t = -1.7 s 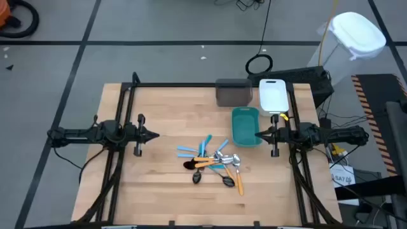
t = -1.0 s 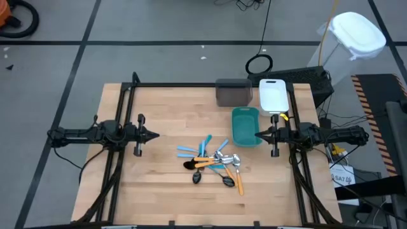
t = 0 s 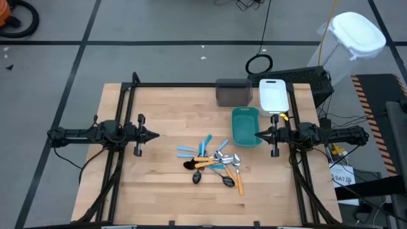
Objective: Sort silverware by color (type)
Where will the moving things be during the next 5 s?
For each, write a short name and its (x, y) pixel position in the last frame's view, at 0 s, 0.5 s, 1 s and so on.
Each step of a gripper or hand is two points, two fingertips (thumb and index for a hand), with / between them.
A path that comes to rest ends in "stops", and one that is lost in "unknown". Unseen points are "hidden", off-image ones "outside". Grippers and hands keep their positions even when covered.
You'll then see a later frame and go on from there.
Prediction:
robot's left gripper: (160, 136)/(160, 136) (160, 136)/(160, 136) (160, 136)/(160, 136) (160, 136)/(160, 136) (160, 136)/(160, 136) (160, 136)/(160, 136) (160, 136)/(160, 136) (160, 136)/(160, 136) (160, 136)/(160, 136) (159, 135)/(159, 135) (154, 125)/(154, 125)
robot's right gripper: (255, 135)/(255, 135) (255, 135)/(255, 135) (255, 135)/(255, 134) (255, 135)/(255, 134) (256, 134)/(256, 133) (260, 129)/(260, 129) (260, 123)/(260, 123) (257, 116)/(257, 116) (249, 117)/(249, 117) (240, 122)/(240, 122) (242, 130)/(242, 130)

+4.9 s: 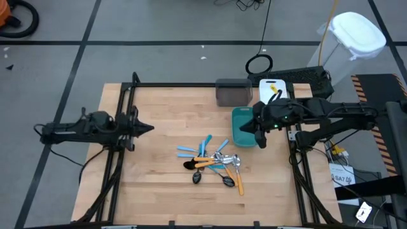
orange-handled metal spoon: (238, 174) (238, 174) (238, 174) (238, 174) (238, 174) (238, 174) (238, 174) (236, 173) (236, 173) (239, 162) (243, 151)
robot's left gripper: (155, 128)/(155, 128) (166, 118)/(166, 118) (186, 131)/(186, 131) (192, 153)/(192, 153) (192, 166)/(192, 166) (190, 173)/(190, 173) (190, 173)/(190, 173) (190, 173)/(190, 173) (189, 173)/(189, 173) (190, 173)/(190, 173) (195, 162)/(195, 162)
robot's right gripper: (240, 129)/(240, 129) (252, 140)/(252, 140) (251, 146)/(251, 146) (248, 158)/(249, 157) (239, 169)/(242, 168) (238, 173)/(243, 171) (236, 174)/(241, 173) (238, 173)/(239, 172) (238, 175)/(239, 175) (238, 170)/(239, 169) (241, 150)/(242, 150)

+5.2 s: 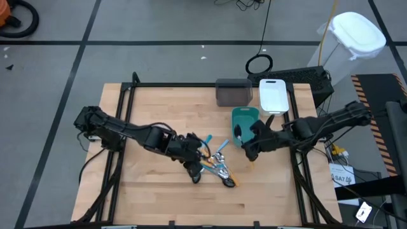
orange-handled metal spoon: (244, 146) (247, 131) (248, 116) (247, 106) (246, 101) (246, 95) (250, 87) (254, 77) (258, 67) (262, 64) (265, 66)
robot's left gripper: (201, 160)/(201, 160) (205, 155)/(205, 155) (205, 149)/(205, 149) (203, 141)/(203, 141) (203, 140)/(203, 140) (197, 140)/(197, 140) (197, 139)/(197, 139) (197, 130)/(197, 130) stops
robot's right gripper: (242, 145)/(243, 145) (245, 132)/(246, 131) (247, 117)/(248, 116) (246, 108)/(247, 107) (244, 99)/(245, 99) (244, 95)/(245, 94) (249, 86)/(250, 86) (255, 77)/(256, 77) (256, 65)/(257, 65) (261, 56)/(262, 56) (264, 66)/(265, 66)

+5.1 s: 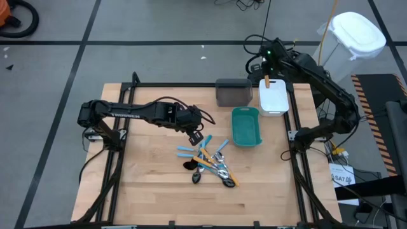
orange-handled metal spoon: (265, 66) (256, 69) (245, 74) (238, 83) (234, 90) (233, 94) stops
human hand: outside outside outside outside (264, 227)/(268, 218) (258, 226)/(262, 217) (257, 226)/(261, 216) (256, 226)/(259, 215) (256, 226)/(259, 215) (259, 227)/(262, 218) (260, 227)/(263, 218)
robot's right gripper: (264, 67)/(266, 67) (261, 72)/(262, 71) (244, 75)/(245, 74) (235, 86)/(235, 85) (234, 91)/(234, 89) (231, 96)/(231, 94) (232, 96)/(232, 95) (232, 96)/(232, 94) (233, 96)/(234, 94) (231, 96)/(232, 94) (227, 98)/(227, 94)

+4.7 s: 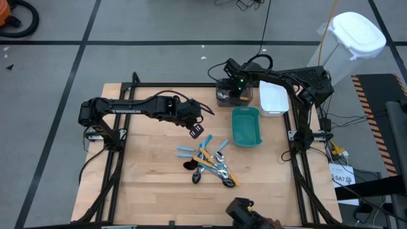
orange-handled metal spoon: (232, 97) (232, 97) (232, 97) (233, 96) (233, 95) (235, 95) (237, 95) (239, 95) stops
human hand: (259, 227)/(263, 219) (260, 226)/(263, 217) (261, 225)/(263, 215) (262, 226)/(265, 215) (263, 227)/(268, 218) (265, 228)/(270, 221) (266, 228)/(271, 222) (267, 228)/(272, 223) outside outside outside
robot's right gripper: (229, 98)/(230, 96) (228, 98)/(228, 93) (230, 100)/(230, 96) (231, 101)/(231, 98) (232, 101)/(232, 99) (233, 97)/(233, 96) (235, 98)/(236, 96) (238, 96)/(238, 94) (244, 100)/(245, 99) (241, 96)/(242, 94) (242, 97)/(243, 95)

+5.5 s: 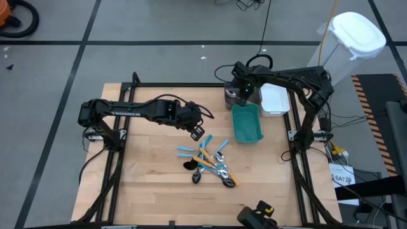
robot's left gripper: (196, 124)/(196, 124) (196, 126)/(196, 126) (195, 127)/(195, 127) (195, 126)/(195, 126) (195, 126)/(195, 126) (195, 130)/(195, 130) (195, 129)/(195, 129) (194, 128)/(197, 133) (197, 143)/(198, 149) (209, 160)/(209, 166) (211, 155)/(211, 161)
robot's right gripper: (242, 97)/(244, 93) (233, 95)/(237, 92) (232, 99)/(234, 97) (228, 100)/(228, 100) (226, 98)/(226, 98) (234, 94)/(234, 94) (241, 111)/(241, 111) (244, 124)/(244, 123) (245, 129)/(245, 129) (253, 132)/(253, 132) (258, 131)/(258, 131)

